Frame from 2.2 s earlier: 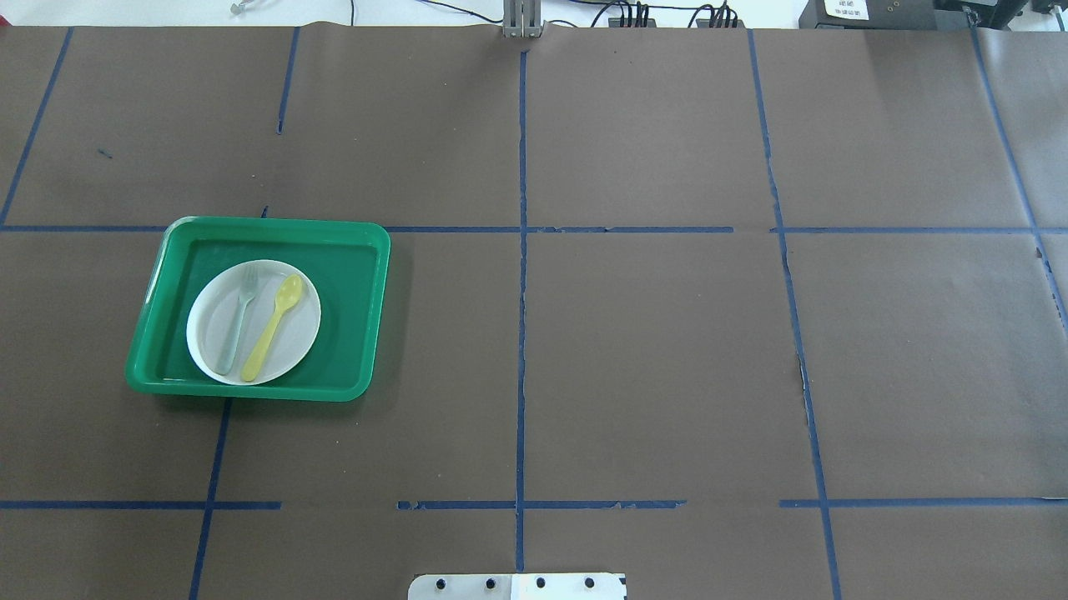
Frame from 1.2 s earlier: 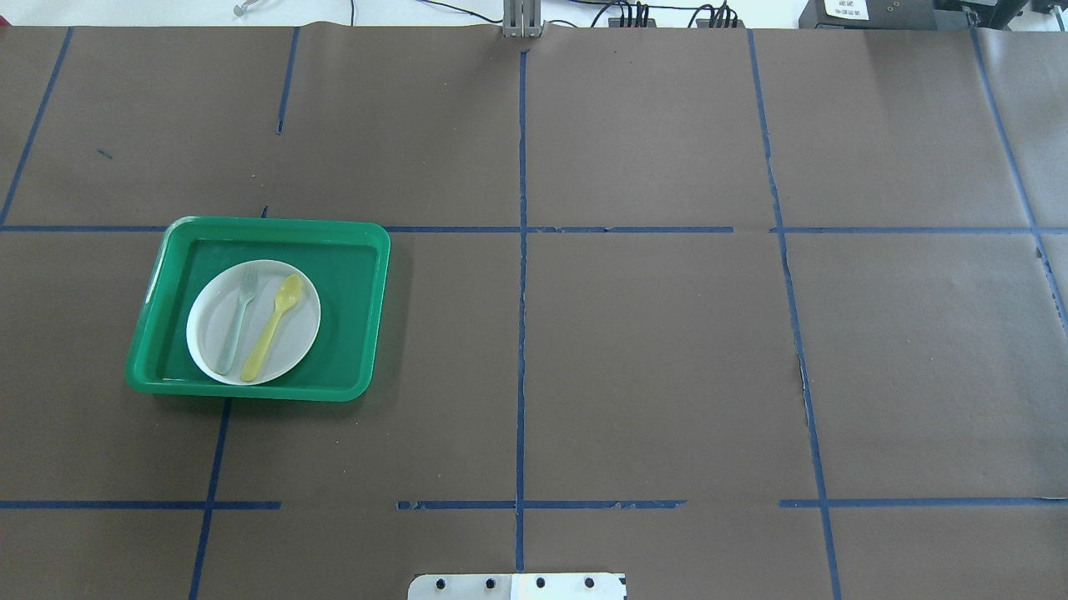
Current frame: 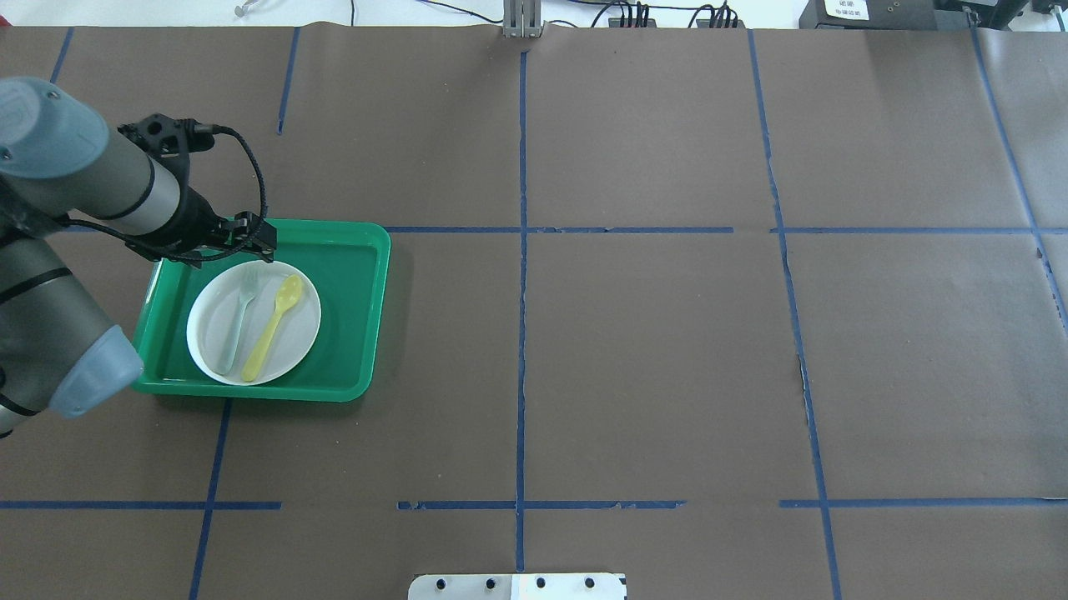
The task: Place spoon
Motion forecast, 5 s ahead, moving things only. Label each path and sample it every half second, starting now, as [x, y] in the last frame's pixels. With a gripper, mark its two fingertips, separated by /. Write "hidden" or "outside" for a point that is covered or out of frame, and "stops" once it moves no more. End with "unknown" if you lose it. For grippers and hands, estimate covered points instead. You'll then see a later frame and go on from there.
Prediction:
yellow plastic spoon: [274, 325] [274, 325] [274, 325] [274, 325] [273, 325] [269, 324] [269, 321] [290, 318] [335, 319] [346, 325] [350, 327]
robot's left gripper: [202, 263]/[268, 257] [239, 297]/[298, 292] [244, 317]/[296, 314] [249, 323]/[295, 321] [258, 324]/[290, 322] [263, 327]/[273, 327] [260, 322]/[270, 322] [285, 318]/[296, 317] [333, 320]/[344, 319] [343, 326]/[353, 326] [329, 328]/[359, 326]

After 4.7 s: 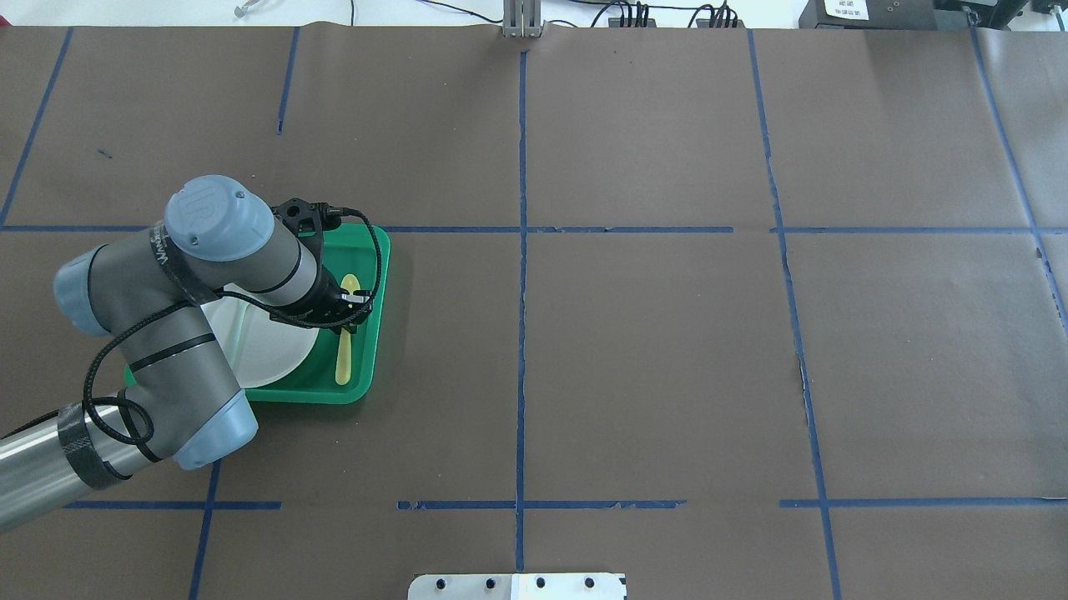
robot's left gripper: [341, 327]/[351, 327] [322, 327]/[366, 323] [278, 270]/[346, 263] [165, 162]/[243, 162] outside/[26, 148] outside outside outside outside outside outside

